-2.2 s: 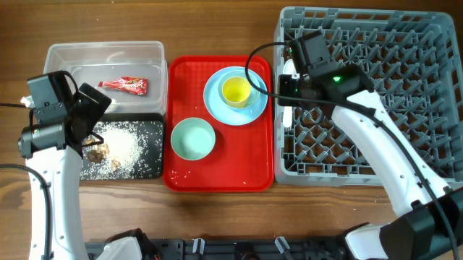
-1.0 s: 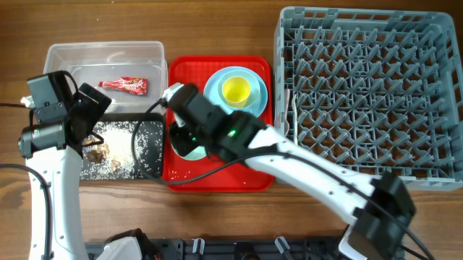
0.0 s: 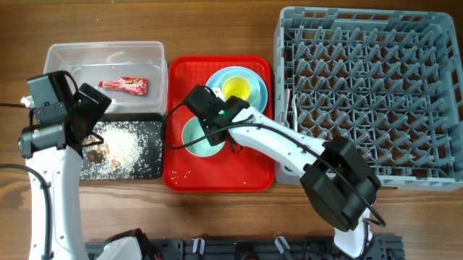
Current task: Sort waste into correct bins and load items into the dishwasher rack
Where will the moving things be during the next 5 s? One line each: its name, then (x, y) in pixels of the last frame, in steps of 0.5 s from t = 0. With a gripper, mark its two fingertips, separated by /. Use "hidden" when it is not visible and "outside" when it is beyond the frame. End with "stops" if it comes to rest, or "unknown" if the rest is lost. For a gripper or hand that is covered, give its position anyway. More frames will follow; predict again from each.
green bowl: (203, 136) (197, 138) (206, 139) (218, 139) hidden hidden (258, 81) (285, 112) (295, 129) (301, 137) (302, 144)
robot's right gripper: (224, 126)/(225, 126) (198, 136)/(199, 135) (218, 134)/(219, 134) (204, 132)/(208, 130) (193, 153)/(202, 147) (203, 156)/(207, 153) (208, 107)/(208, 107) (304, 101)/(304, 101) (299, 120)/(299, 120) (316, 125)/(317, 128) (338, 83)/(348, 87)

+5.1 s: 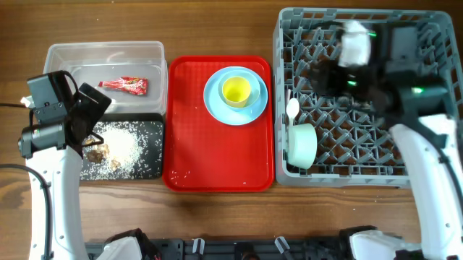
yellow cup: (236, 92) (236, 92) hidden (284, 63) (304, 93) (314, 107) hidden hidden hidden (321, 113) (321, 113)
robot's right gripper: (302, 71)/(320, 70) (217, 93)/(227, 87) (224, 98)/(224, 98) (305, 53)/(305, 53) (308, 94)/(308, 94) (323, 105)/(325, 110) (350, 94)/(374, 107) (213, 81)/(246, 65) (222, 102)/(227, 100) (206, 99)/(212, 96) (216, 106)/(223, 102)

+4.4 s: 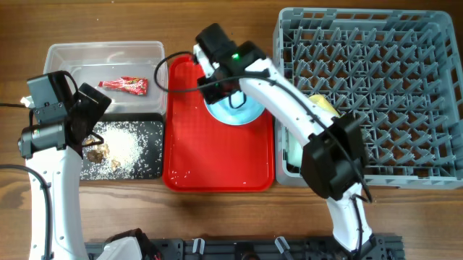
light blue bowl: (238, 91) hidden (257, 22) (296, 22) (291, 34) (300, 51) (307, 71) (308, 75) (309, 75) (309, 75) (303, 68)
robot's right gripper: (207, 94)/(213, 91) (212, 100)/(220, 96) (214, 59)/(214, 59) (304, 29)/(304, 29) (300, 41)/(300, 42) (303, 56)/(303, 58) (353, 47)/(344, 61) (335, 35)/(344, 54) (324, 74)/(325, 74) (328, 83)/(328, 83) (323, 73)/(324, 74)

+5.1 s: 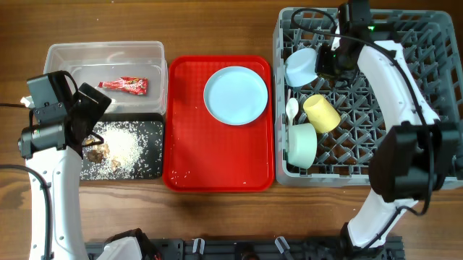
light blue plate: (236, 95) (236, 95) (224, 105) (213, 114) (262, 97) (310, 79) (348, 66) (343, 70) stops
robot's right gripper: (322, 71)/(326, 72) (255, 71)/(256, 71) (193, 125)/(194, 124) (235, 89)/(243, 86) (239, 104)/(243, 103) (370, 31)/(370, 31) (381, 54)/(381, 54) (348, 43)/(382, 38) (303, 49)/(347, 40) (319, 57)/(368, 45) (360, 129)/(408, 126)

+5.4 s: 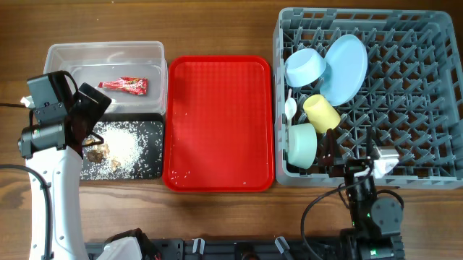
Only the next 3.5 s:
robot's left gripper: (73, 129)/(97, 98) (73, 129)/(97, 98) (73, 129)/(97, 98) (73, 129)/(97, 98) (99, 134)/(127, 121) (125, 141)/(154, 134) (120, 136)/(159, 139) (117, 137)/(157, 138)
robot's right gripper: (330, 130)/(367, 128) (326, 133)/(365, 130) (322, 136)/(363, 128) stops

